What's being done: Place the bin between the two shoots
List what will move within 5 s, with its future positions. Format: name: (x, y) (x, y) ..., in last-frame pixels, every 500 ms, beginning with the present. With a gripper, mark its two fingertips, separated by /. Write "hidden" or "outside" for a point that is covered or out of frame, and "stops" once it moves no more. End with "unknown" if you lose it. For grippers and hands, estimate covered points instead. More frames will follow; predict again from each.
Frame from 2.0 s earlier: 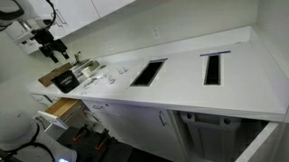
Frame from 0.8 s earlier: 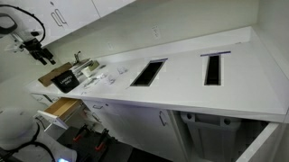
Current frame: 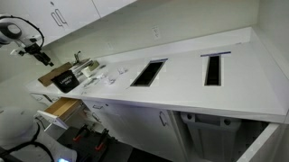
black landfill bin: (65, 81) (65, 81) (65, 81) (65, 81) (65, 81) (65, 81) (65, 81) (64, 81) (62, 76) (63, 70) (65, 70)
gripper: (53, 66)/(48, 65) (56, 68)/(51, 68) (59, 72)/(54, 72) (61, 74)/(56, 74) (62, 76)/(58, 76) (66, 78)/(62, 78) (65, 79)/(64, 79) (63, 79)/(63, 79) (59, 74)/(59, 74) (59, 69)/(59, 69) (57, 71)/(57, 70)

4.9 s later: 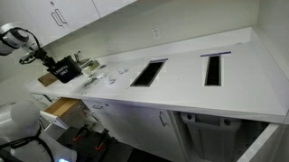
black landfill bin: (65, 69) (65, 71) (71, 69) (85, 62) (96, 61) (106, 60) (121, 61) (140, 61) (159, 61) (165, 63) (166, 66)
gripper: (58, 70)/(58, 69) (58, 72)/(58, 71) (62, 70)/(63, 70) (75, 63)/(75, 62) (89, 61)/(89, 60) (95, 61)/(96, 60) (109, 58)/(110, 57) (134, 54)/(135, 54) (149, 58)/(150, 58) (154, 60)/(155, 59) (154, 63)/(155, 62)

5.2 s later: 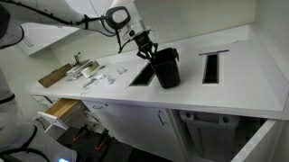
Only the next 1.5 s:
gripper: (153, 63)/(155, 62) (149, 63)/(159, 58) (143, 52)/(156, 44) (129, 43)/(143, 32)

